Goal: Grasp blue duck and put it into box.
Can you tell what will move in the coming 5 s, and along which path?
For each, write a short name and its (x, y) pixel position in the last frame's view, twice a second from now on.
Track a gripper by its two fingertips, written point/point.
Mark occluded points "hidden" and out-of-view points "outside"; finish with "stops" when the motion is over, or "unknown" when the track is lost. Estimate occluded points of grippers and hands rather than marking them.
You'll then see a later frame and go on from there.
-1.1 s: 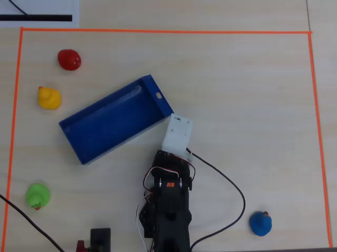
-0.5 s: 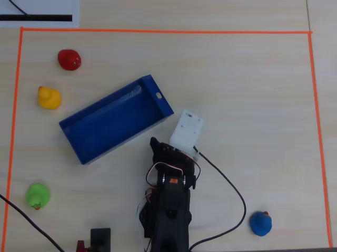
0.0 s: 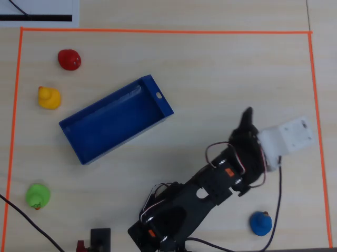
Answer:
blue rubber duck: (261, 224) (261, 224) (261, 224) hidden hidden hidden hidden hidden hidden hidden (110, 133)
gripper: (270, 140)/(262, 114) (303, 220)/(307, 192) (295, 250)/(299, 214) (273, 239)/(275, 205) (266, 234)/(267, 202) (264, 236)/(264, 223) (273, 209)/(273, 203) (200, 119)/(198, 113) (118, 124)/(113, 120) (153, 125)/(142, 116) (182, 130)/(182, 130)

